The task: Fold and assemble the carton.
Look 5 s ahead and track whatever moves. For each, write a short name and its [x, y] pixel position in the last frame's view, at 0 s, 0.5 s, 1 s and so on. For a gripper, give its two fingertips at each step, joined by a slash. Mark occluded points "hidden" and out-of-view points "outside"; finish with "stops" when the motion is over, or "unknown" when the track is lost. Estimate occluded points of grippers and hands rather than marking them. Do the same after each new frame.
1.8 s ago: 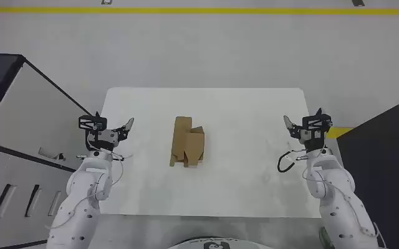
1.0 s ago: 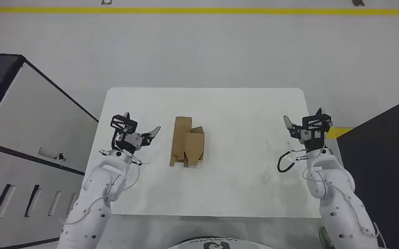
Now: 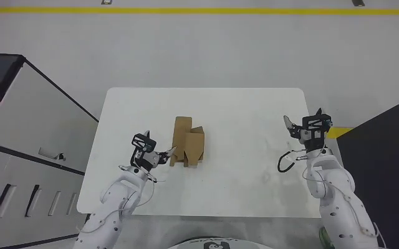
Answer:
robot's left gripper: [146, 132]/[178, 148] [148, 133]/[178, 151] [155, 136]/[180, 158] [163, 139]/[186, 163] [164, 140]/[187, 164] [165, 142]/[187, 166] [174, 147]/[185, 159] [176, 147]/[186, 158] [177, 146]/[186, 155] [179, 147]/[179, 147] [182, 144]/[183, 144]

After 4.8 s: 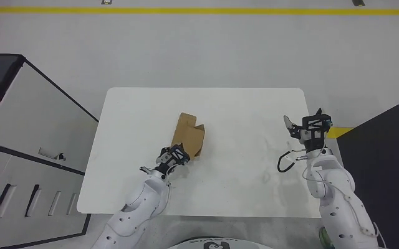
brown cardboard carton: [188, 139] [196, 146] [203, 153] [211, 159] [216, 162] [219, 162] [220, 164] [222, 164] [223, 166] stops
robot's left gripper: [178, 143]/[178, 143] [187, 144]/[187, 145] [194, 146]/[194, 147] [200, 149]/[200, 149] [204, 151]/[204, 151] [206, 152]/[206, 152] [207, 152]/[207, 153] [208, 153]/[209, 153] [210, 155]/[210, 155] stops
robot's right gripper: [281, 118]/[321, 111] [281, 118]/[322, 111] [274, 128]/[306, 108] [271, 146]/[291, 118] [258, 162]/[258, 139] [254, 162]/[245, 150] [259, 153]/[244, 152] [254, 158]/[240, 158] [250, 160]/[237, 162] [238, 163]/[231, 165] [229, 166]/[226, 167]

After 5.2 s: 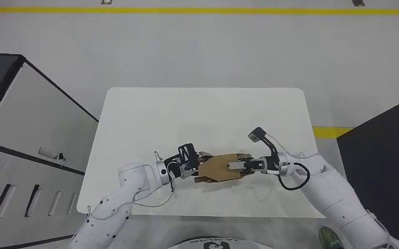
brown cardboard carton: [224, 167] [226, 165] [232, 159] [233, 154] [234, 153] [233, 151] [232, 149] [232, 148] [231, 149] [229, 149] [229, 151]
robot's left gripper: [212, 156]/[212, 156] [211, 152]/[213, 158] [191, 131]/[208, 167] [185, 130]/[203, 167] [192, 136]/[203, 159] [205, 150]/[206, 150] [212, 154]/[212, 154] [213, 155]/[213, 156] [215, 155]/[215, 155] [221, 161]/[222, 161] [224, 161]/[224, 162]
robot's right gripper: [228, 167]/[225, 167] [227, 166]/[227, 166] [235, 159]/[235, 159] [236, 154]/[236, 154] [238, 153]/[238, 153] [239, 149]/[238, 150] [237, 147]/[237, 147] [236, 145]/[236, 146] [235, 148]/[235, 148] [233, 145]/[233, 145] [231, 145]/[231, 146]

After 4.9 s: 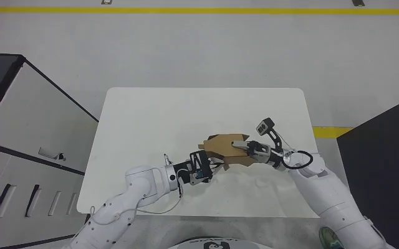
brown cardboard carton: [228, 150] [230, 154] [233, 158] [235, 161] [236, 161] [236, 162] [235, 167] [235, 170] [239, 164] [241, 158] [243, 154]
robot's left gripper: [224, 162]/[224, 162] [212, 152]/[212, 152] [215, 152]/[216, 152] [213, 149]/[214, 150] [213, 150]/[213, 151] [216, 155]/[216, 155] [213, 151]/[213, 151] [216, 153]/[216, 153] [209, 146]/[209, 147] [200, 144]/[200, 144] [203, 146]/[203, 147]
robot's right gripper: [231, 145]/[231, 145] [240, 148]/[240, 148] [237, 156]/[237, 156] [239, 161]/[239, 161] [238, 164]/[238, 164] [240, 160]/[240, 160] [240, 166]/[240, 166] [238, 172]/[238, 172] [244, 165]/[244, 165] [248, 159]/[248, 159] [256, 153]/[255, 153]

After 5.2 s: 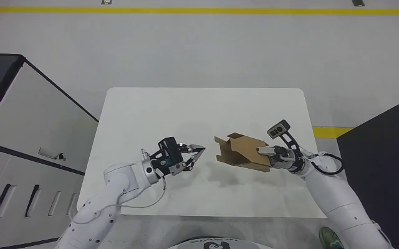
brown cardboard carton: [244, 153] [239, 151] [241, 154] [243, 157] [244, 157] [242, 156] [239, 158] [240, 164] [242, 167] stops
robot's left gripper: [205, 147]/[205, 148] [217, 153]/[218, 153] [217, 149]/[217, 149] [224, 155]/[224, 156] [226, 158]/[226, 158] [225, 159]/[225, 159] [217, 151]/[218, 152] [220, 152]/[220, 152] [220, 150]/[220, 150] [221, 150]/[221, 151] [224, 158]/[224, 158]
robot's right gripper: [255, 152]/[255, 152] [250, 149]/[250, 150] [248, 152]/[247, 152] [248, 151]/[247, 152] [248, 149]/[247, 150] [246, 148]/[246, 148] [245, 155]/[244, 156] [243, 164]/[243, 164] [246, 167]/[246, 168] [250, 166]/[249, 166] [250, 167]/[249, 168]

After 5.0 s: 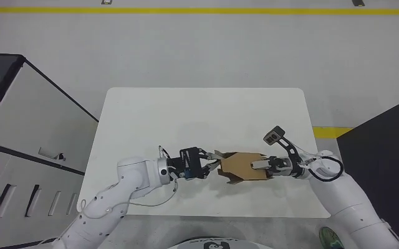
brown cardboard carton: [244, 167] [244, 171] [244, 171] [242, 174] [240, 177] [239, 178] [239, 179] [241, 177] [245, 169] [247, 164] [247, 164]
robot's left gripper: [224, 158]/[224, 158] [222, 153]/[222, 153] [226, 157]/[226, 157] [225, 158]/[226, 158] [225, 158]/[225, 158] [228, 161]/[228, 162] [226, 155]/[226, 155] [230, 159]/[230, 159] [213, 141]/[213, 141] [209, 143]/[209, 143] [221, 154]/[221, 154]
robot's right gripper: [250, 167]/[249, 168] [247, 173]/[247, 173] [249, 173]/[249, 173] [247, 174]/[247, 174] [245, 181]/[245, 181] [243, 183]/[243, 183] [243, 183]/[243, 183] [242, 185]/[242, 185] [251, 171]/[250, 171] [252, 164]/[251, 164] [254, 166]/[254, 166]

